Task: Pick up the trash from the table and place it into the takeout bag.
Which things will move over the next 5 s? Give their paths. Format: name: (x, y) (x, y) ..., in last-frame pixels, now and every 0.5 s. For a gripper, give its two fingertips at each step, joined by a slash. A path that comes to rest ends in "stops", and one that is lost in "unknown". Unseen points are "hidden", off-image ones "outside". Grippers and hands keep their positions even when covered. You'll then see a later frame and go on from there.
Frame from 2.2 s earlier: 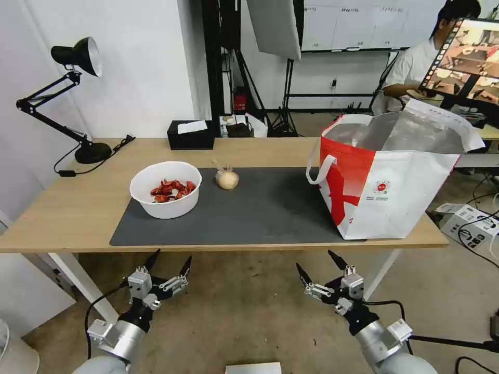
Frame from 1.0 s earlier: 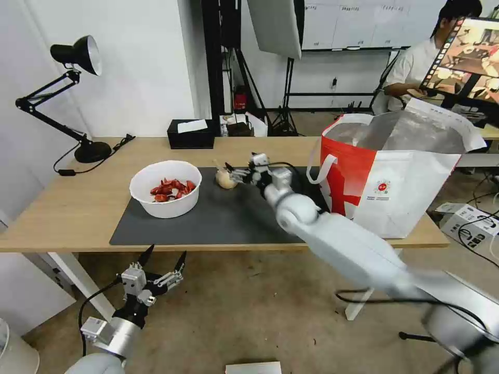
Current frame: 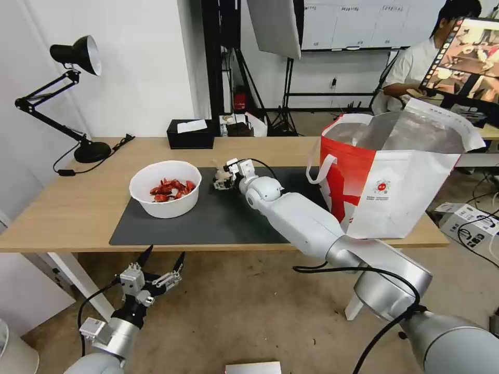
bun in a knotted plastic bag: (225, 176) (223, 176) (223, 175) (247, 161) (307, 118) (377, 97) (390, 104) hidden hidden hidden hidden
robot's left gripper: (151, 247)/(184, 253) (151, 248)/(184, 253) (152, 248)/(185, 254) (153, 248)/(186, 254) (161, 249)/(194, 256) (164, 251)/(198, 257) (163, 250)/(197, 257) (164, 249)/(197, 256) (164, 246)/(197, 253) stops
robot's right gripper: (237, 170)/(214, 180) (236, 177)/(214, 186) (233, 179)/(223, 183) (249, 167)/(247, 168) (305, 123)/(302, 124) (377, 107)/(373, 107) (398, 114)/(375, 115) (406, 117)/(362, 120) (398, 115)/(354, 117) (342, 135)/(306, 145) (327, 206)/(295, 218)

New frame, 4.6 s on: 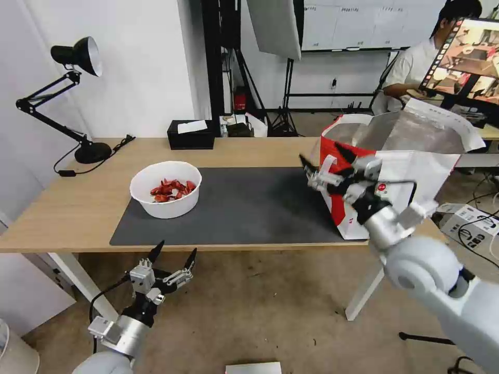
robot's left gripper: (162, 243)/(196, 250) (160, 246)/(194, 253) (162, 250)/(195, 257) (163, 249)/(196, 256) (156, 219)/(189, 227) (129, 164)/(160, 168) (123, 175)/(150, 173) (120, 182)/(148, 176) (127, 188)/(155, 181) (132, 189)/(151, 185) (141, 190)/(145, 189)
robot's right gripper: (335, 146)/(301, 157) (330, 221)/(298, 231) (337, 250)/(304, 258) (333, 252)/(300, 260) stops

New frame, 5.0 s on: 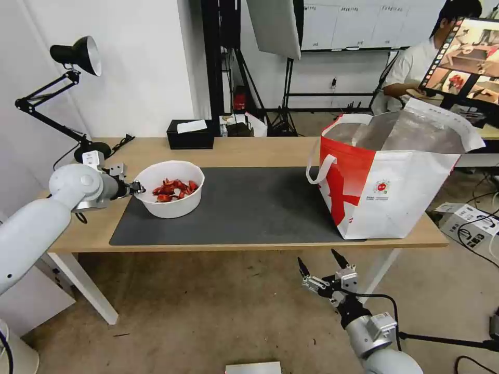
white bowl of crayfish shells: (169, 189) (172, 190) (211, 159) (272, 111) (346, 86) (375, 91) (381, 110) (384, 136) (377, 154) hidden hidden
robot's left gripper: (141, 190)/(145, 189) (147, 185)/(147, 185) (185, 152)/(185, 152) (239, 100)/(239, 100) (300, 76)/(301, 76) (346, 79)/(346, 79) (339, 94)/(339, 94) (346, 119)/(346, 119) (340, 136)/(344, 137) (334, 138)/(358, 141) (338, 127)/(377, 128)

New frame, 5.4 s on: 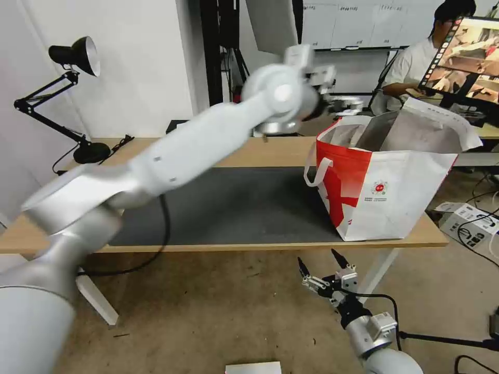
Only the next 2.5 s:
robot's left gripper: (318, 111)/(357, 109) (238, 111)/(270, 119) (155, 162)/(187, 171) (117, 214)/(153, 217) (126, 239)/(160, 241) (134, 244)/(168, 247)

